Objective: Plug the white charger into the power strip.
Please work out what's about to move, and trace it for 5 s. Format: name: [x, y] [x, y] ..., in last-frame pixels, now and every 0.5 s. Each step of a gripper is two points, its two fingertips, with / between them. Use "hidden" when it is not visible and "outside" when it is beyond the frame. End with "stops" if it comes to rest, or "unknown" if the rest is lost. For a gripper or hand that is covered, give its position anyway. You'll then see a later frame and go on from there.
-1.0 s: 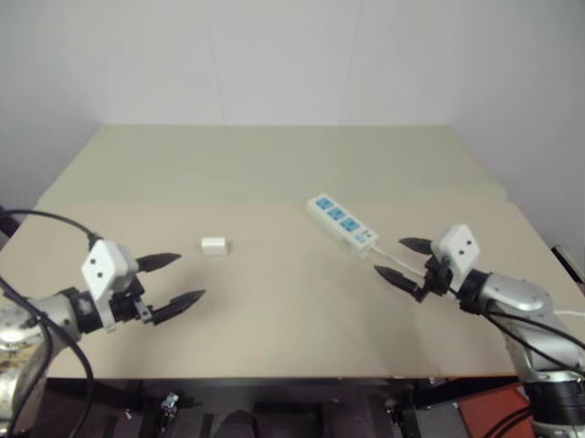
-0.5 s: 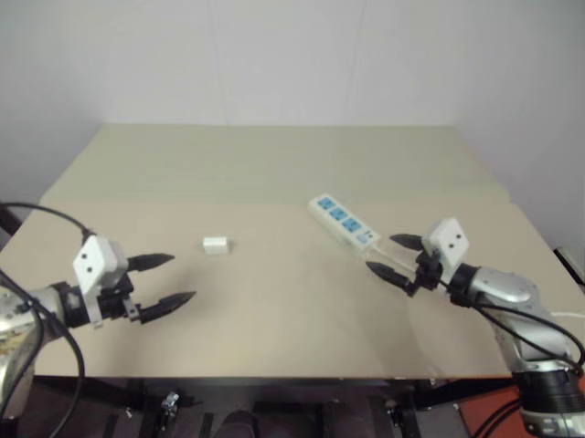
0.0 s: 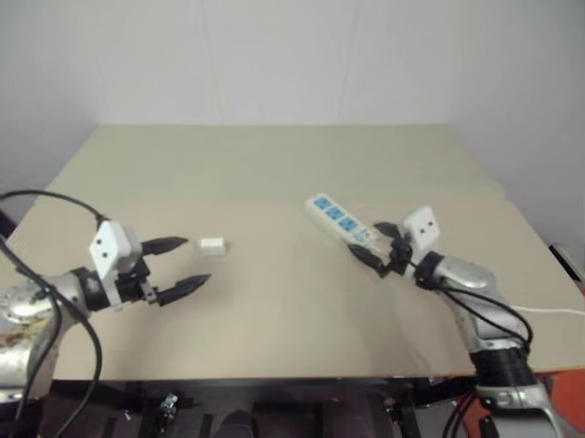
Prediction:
white power strip with blue sockets: [341, 224] [337, 223] [335, 221] [333, 219] [296, 251] [281, 281] [283, 274] [285, 271] [287, 272] [281, 290] [280, 287]
white charger: [213, 246] [209, 247] [207, 248] [203, 249] [201, 250] [202, 249] [203, 248] [208, 247] [215, 239] [283, 172] [299, 224]
left gripper: [189, 240]/[211, 275] [207, 222]/[229, 258] [210, 223]/[231, 260] [210, 223]/[231, 261] [202, 214]/[217, 254] [198, 220]/[205, 257] [205, 233]/[205, 264] [211, 242]/[217, 264] [218, 233]/[226, 251] [294, 163]/[295, 178] [312, 207]/[314, 221]
right gripper: [373, 224]/[347, 245] [366, 215]/[337, 230] [362, 223]/[334, 236] [359, 224]/[333, 237] [327, 245]/[311, 272] [316, 266]/[307, 301] [317, 261]/[306, 294] [320, 260]/[307, 292] [321, 262]/[309, 294] [315, 276]/[305, 312] [312, 272]/[305, 307]

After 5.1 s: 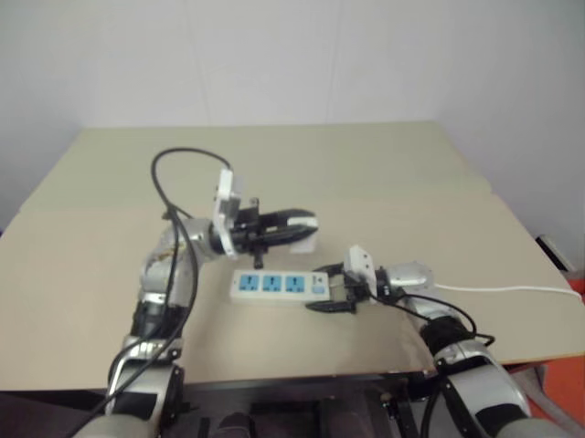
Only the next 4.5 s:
white charger: [303, 235] [299, 261] [299, 276] [299, 274] [301, 279] [298, 284] stops
left gripper: [315, 215]/[318, 229] [312, 242]/[315, 256] [311, 259]/[314, 271] [311, 258]/[314, 270] [314, 264]/[316, 277] [310, 272]/[312, 286] [306, 276]/[307, 290] [287, 276]/[288, 312] [258, 270]/[257, 307] [207, 269]/[212, 307]
right gripper: [312, 271]/[304, 306] [313, 271]/[306, 305] [314, 271]/[307, 306] [314, 271]/[307, 306] [315, 273]/[307, 308] [313, 275]/[307, 309] [310, 278]/[304, 312] [311, 279]/[305, 314] [323, 277]/[318, 316] [367, 270]/[367, 307]

